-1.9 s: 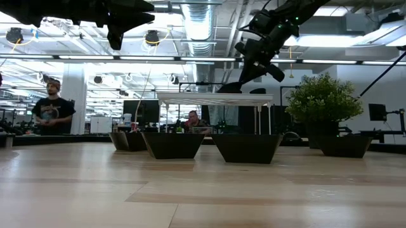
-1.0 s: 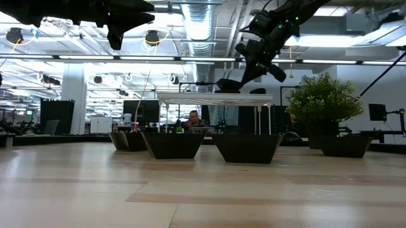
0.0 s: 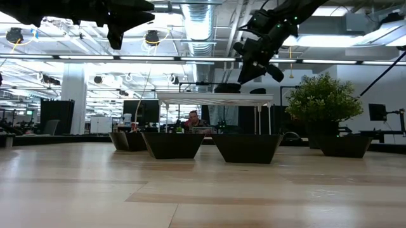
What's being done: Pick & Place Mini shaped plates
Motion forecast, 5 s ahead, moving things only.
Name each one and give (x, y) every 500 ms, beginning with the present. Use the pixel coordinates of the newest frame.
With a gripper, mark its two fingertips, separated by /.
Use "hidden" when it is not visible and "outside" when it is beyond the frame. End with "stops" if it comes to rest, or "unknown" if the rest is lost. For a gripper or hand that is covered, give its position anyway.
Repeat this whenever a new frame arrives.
robot's right gripper: (240, 84)/(238, 82) (237, 78)/(235, 75) (220, 40)/(219, 39) (222, 55)/(223, 55) (225, 62)/(224, 62) (214, 72)/(215, 72) (208, 82)/(208, 82) (213, 89)/(214, 88) (232, 66)/(233, 65) (246, 84)/(248, 83) (244, 87)/(244, 87)

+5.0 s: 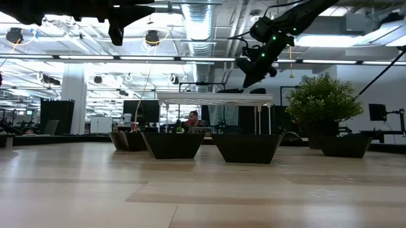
black mini plate: (230, 92) (230, 92) (230, 92) (228, 91) (223, 88) (221, 87) (223, 89) stops
robot's right gripper: (244, 87)/(244, 87) (245, 89)/(245, 89) (240, 95)/(240, 95) (233, 91)/(233, 91) (224, 83)/(224, 83) (212, 74)/(212, 75) (213, 84)/(213, 84) (221, 88)/(221, 88) (223, 66)/(223, 66) (235, 73)/(235, 73) (230, 85)/(230, 85)

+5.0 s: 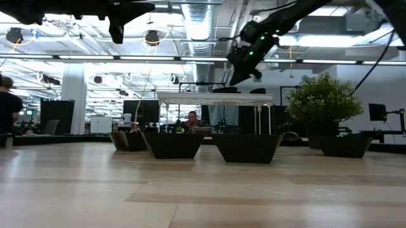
robot's right gripper: (230, 85)/(230, 85) (220, 96)/(220, 96) (215, 92)/(215, 92) (223, 94)/(223, 94) (218, 94)/(218, 94) (210, 90)/(210, 90) (212, 72)/(212, 72) (219, 72)/(219, 72) (219, 82)/(219, 82) (218, 60)/(218, 60) (234, 55)/(234, 55)

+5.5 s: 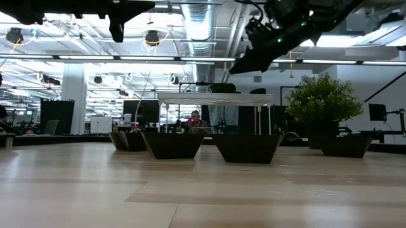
robot's right gripper: (229, 71)/(229, 71) (220, 76)/(220, 76) (218, 86)/(218, 86) (220, 91)/(220, 91) (227, 83)/(227, 83) (223, 74)/(223, 74) (220, 90)/(220, 90) (225, 93)/(225, 93) (227, 76)/(227, 76) (239, 67)/(239, 67) (237, 83)/(237, 83)

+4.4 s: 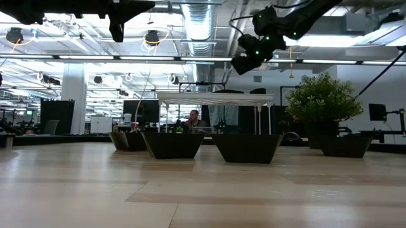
robot's right gripper: (238, 70)/(238, 70) (237, 77)/(237, 77) (233, 89)/(233, 89) (230, 90)/(230, 90) (231, 90)/(231, 90) (232, 89)/(232, 89) (233, 77)/(233, 77) (234, 54)/(234, 54) (253, 46)/(253, 46) (250, 48)/(250, 48) (261, 80)/(261, 80)

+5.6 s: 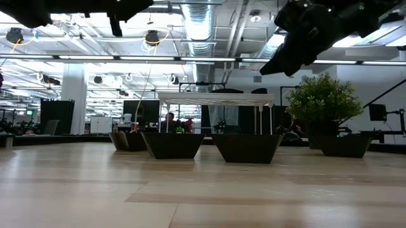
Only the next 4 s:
robot's left gripper: (153, 8)/(154, 1) (155, 62)/(156, 59) (142, 90)/(142, 86) (132, 106)/(127, 107) (124, 123)/(116, 130) (123, 138)/(114, 147) (121, 146)/(111, 156) (124, 144)/(114, 154) (122, 145)/(116, 152)

